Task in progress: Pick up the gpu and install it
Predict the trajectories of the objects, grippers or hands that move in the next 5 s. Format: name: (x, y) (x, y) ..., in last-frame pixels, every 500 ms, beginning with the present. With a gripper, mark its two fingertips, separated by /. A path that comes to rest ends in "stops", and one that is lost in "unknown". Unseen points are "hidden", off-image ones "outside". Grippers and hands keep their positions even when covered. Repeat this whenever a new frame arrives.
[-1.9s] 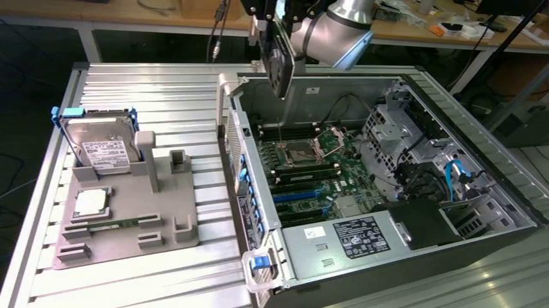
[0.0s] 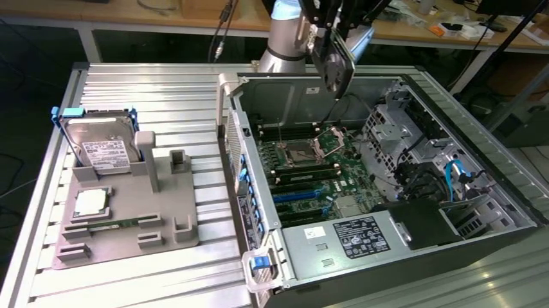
graphics card with black fan: (330, 58) (342, 59) (350, 60) (355, 61) (355, 61) (356, 62) (355, 63) (354, 64) (351, 65) (347, 67) (344, 69)
gripper: (333, 50)/(321, 50) (345, 51)/(333, 51) (358, 52)/(347, 53) (360, 53)/(348, 53) (361, 53)/(349, 53) (361, 53)/(350, 54) (359, 54)/(349, 56) (357, 56)/(348, 58) (355, 59)/(347, 62) (352, 62)/(345, 66) (350, 66)/(343, 70)

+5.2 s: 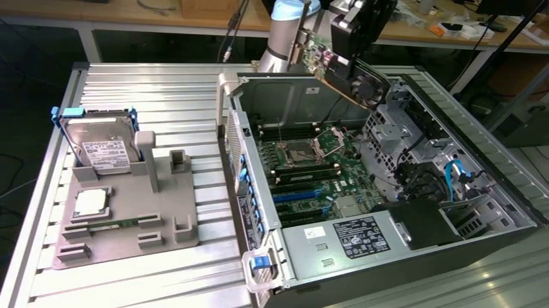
graphics card with black fan: (342, 70) (339, 72) (336, 75) (334, 77) (332, 79) (330, 81) (329, 84) (327, 87) (326, 92) (325, 96) (324, 100)
gripper: (349, 67)/(343, 72) (347, 70)/(342, 75) (345, 72)/(340, 78) (343, 74)/(340, 80) (341, 76)/(339, 82) (339, 77)/(338, 84) (338, 81)/(338, 88) (338, 83)/(338, 90) (336, 87)/(338, 94) (334, 91)/(336, 98) (332, 94)/(335, 102)

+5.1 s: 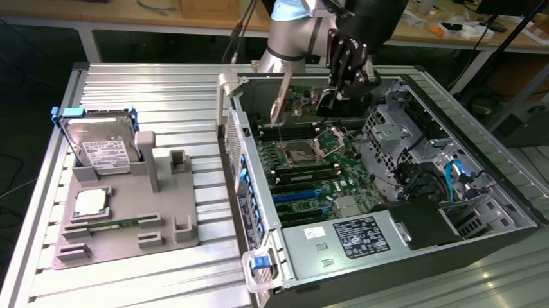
graphics card with black fan: (323, 101) (322, 106) (321, 112) (320, 115) (318, 118) (318, 122) (320, 125) (323, 128) (323, 134) (323, 142) (319, 147)
gripper: (332, 95)/(335, 103) (329, 99)/(334, 106) (327, 103)/(332, 110) (326, 107)/(330, 114) (325, 111)/(328, 118) (325, 116)/(328, 123) (326, 120)/(329, 127) (329, 121)/(332, 128) (330, 126)/(333, 133) (331, 135)/(335, 142) (326, 140)/(329, 148)

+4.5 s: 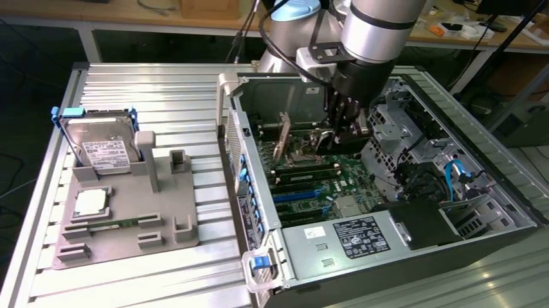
graphics card with black fan: (323, 142) (319, 147) (318, 151) (317, 155) (316, 159) (316, 164) (315, 169) (314, 174) (311, 177) (308, 179) (306, 180)
gripper: (331, 135)/(335, 142) (326, 140)/(329, 148) (324, 145)/(327, 153) (323, 149)/(326, 157) (323, 155)/(326, 163) (323, 159)/(326, 167) (322, 163)/(326, 171) (322, 167)/(325, 176) (321, 171)/(324, 179) (318, 174)/(321, 182) (315, 175)/(318, 183)

